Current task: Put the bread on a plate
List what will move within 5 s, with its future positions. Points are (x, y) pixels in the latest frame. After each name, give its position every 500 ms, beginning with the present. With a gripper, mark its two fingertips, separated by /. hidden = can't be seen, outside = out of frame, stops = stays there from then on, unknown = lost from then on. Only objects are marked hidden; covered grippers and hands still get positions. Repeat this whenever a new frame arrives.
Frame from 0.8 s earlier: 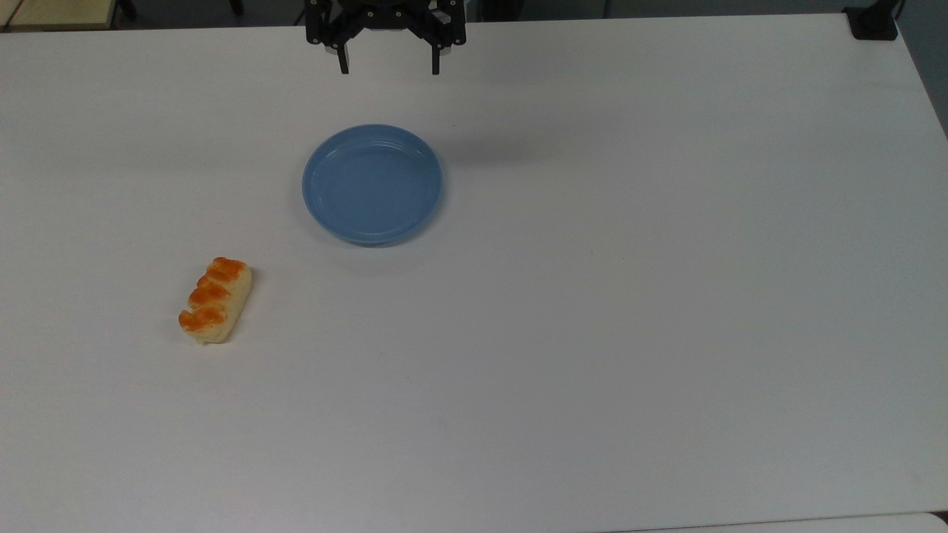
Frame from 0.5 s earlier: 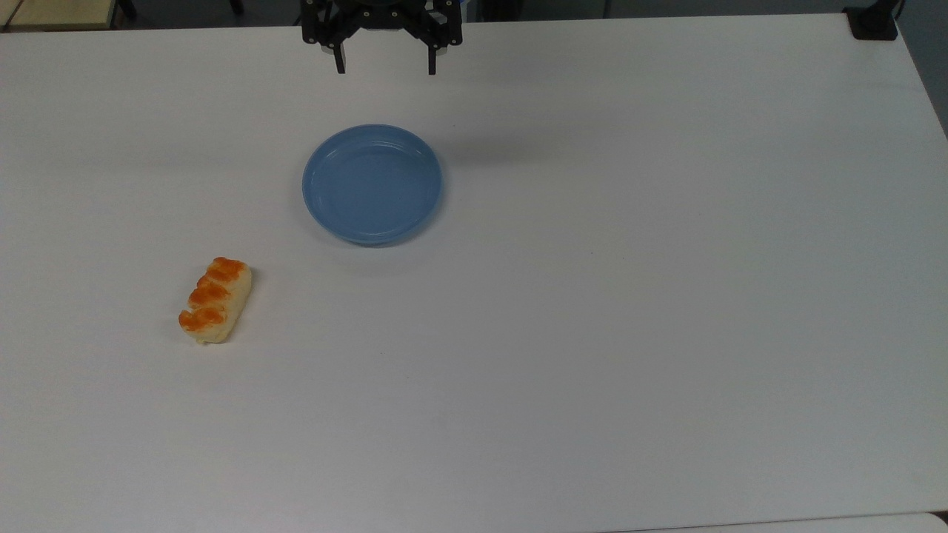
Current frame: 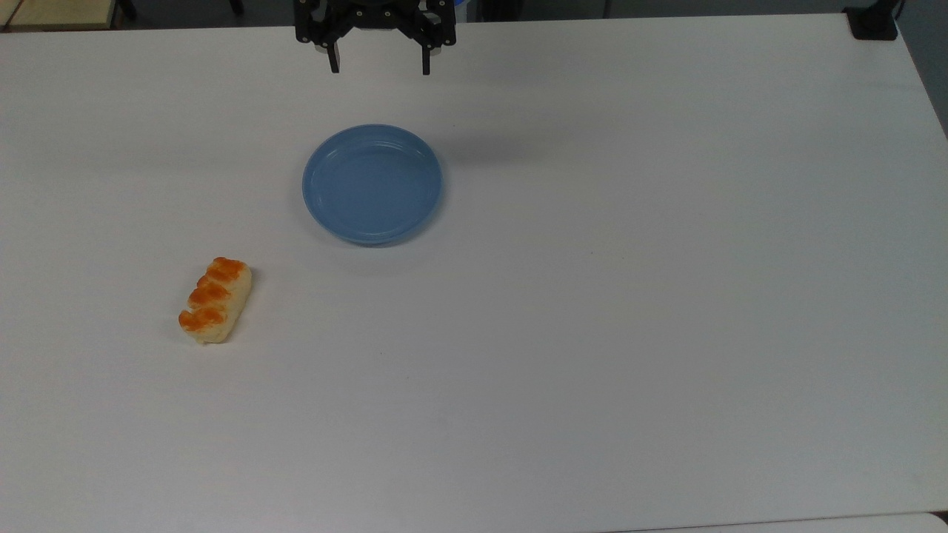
bread with orange top: (216, 301) (216, 301) (216, 301) (216, 301) (216, 301) (214, 301) (211, 300) (214, 286) (315, 218) (362, 199) (385, 190)
gripper: (338, 65)/(421, 67) (328, 90)/(410, 92) (255, 181)/(332, 192) (199, 238)/(270, 255) (165, 270)/(231, 291) (178, 278)/(241, 299) (197, 290)/(233, 301) (197, 278)/(231, 287) (301, 207)/(337, 212) (342, 184)/(377, 185) (343, 175)/(405, 176)

